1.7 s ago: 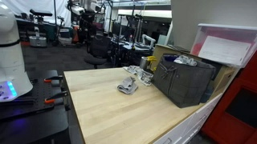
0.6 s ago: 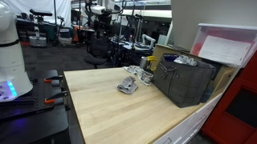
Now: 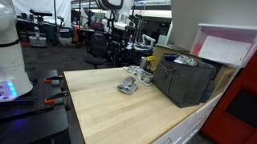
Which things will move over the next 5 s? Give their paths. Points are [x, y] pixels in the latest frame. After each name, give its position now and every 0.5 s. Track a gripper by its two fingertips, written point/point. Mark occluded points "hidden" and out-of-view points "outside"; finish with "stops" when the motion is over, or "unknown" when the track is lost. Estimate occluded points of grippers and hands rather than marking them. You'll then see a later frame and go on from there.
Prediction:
grey cloth: [128, 86] [128, 86] [128, 86] [128, 86] [128, 86] [128, 86] [128, 86] [128, 85] [127, 84] [124, 82] [121, 81]
gripper: [121, 53]/[109, 49] [125, 61]/[114, 57] [133, 67]/[122, 63] [136, 73]/[126, 68] [137, 78]/[127, 74] [135, 85]/[125, 81] [131, 88]/[127, 86] [131, 83]/[131, 83] [129, 71]/[129, 71] [125, 60]/[122, 60] [130, 55]/[121, 54]

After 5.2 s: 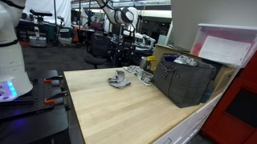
gripper: [130, 57]/[120, 55] [124, 69]/[115, 65] [120, 75]/[111, 71] [118, 81]/[109, 76] [116, 84]/[109, 80] [114, 82]/[113, 81] [118, 82]/[115, 81] [122, 82]/[114, 79] [117, 83]/[113, 81] [117, 83]/[117, 83] [119, 70]/[119, 70]

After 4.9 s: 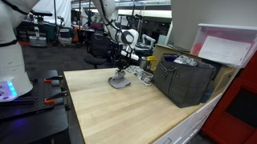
grey cloth: [119, 80] [115, 75] [116, 75] [119, 74] [119, 76] [117, 78] stops
gripper: [119, 73]/[119, 73] [115, 60]/[114, 60] [119, 59]/[119, 59] [128, 58]/[128, 58] [125, 51]/[124, 51] [129, 49]/[124, 51] [128, 59]/[119, 59] [118, 68]/[108, 66] [113, 76]/[103, 73] [114, 77]/[106, 74] [114, 79]/[106, 76]

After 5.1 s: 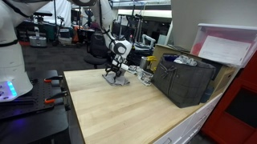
grey cloth: [117, 78] [117, 78] [117, 78] [117, 78] [117, 79] [118, 84] [119, 89] [119, 93] stops
gripper: [114, 79]/[106, 76] [115, 78]/[112, 77] [112, 79]/[110, 78] [111, 81]/[104, 78] [106, 81]/[105, 81] [109, 83]/[109, 83] [124, 78]/[122, 77] [139, 64]/[131, 64] [132, 62]/[121, 61] [126, 73]/[116, 71] [122, 84]/[112, 81]

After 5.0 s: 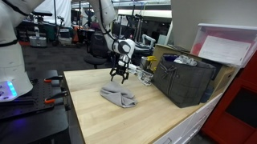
grey cloth: [118, 95] [119, 95] [120, 91] [119, 84] stops
gripper: [122, 84]/[112, 81] [116, 88]/[110, 86] [117, 76]/[117, 76] [117, 62]/[116, 62] [123, 54]/[117, 53] [133, 62]/[122, 60] [131, 77]/[120, 73] [133, 86]/[123, 82] [137, 92]/[127, 87] [133, 96]/[127, 94] [131, 94]/[130, 94]

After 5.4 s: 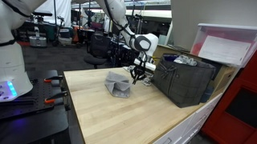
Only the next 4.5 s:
gripper: [134, 84]/[134, 84] [124, 69]/[123, 69] [109, 61]/[108, 61] [100, 54]/[99, 54] [99, 48]/[93, 46] [110, 47]/[99, 45] [121, 57]/[110, 55] [126, 68]/[116, 65] [130, 76]/[120, 73] [134, 79]/[124, 76]

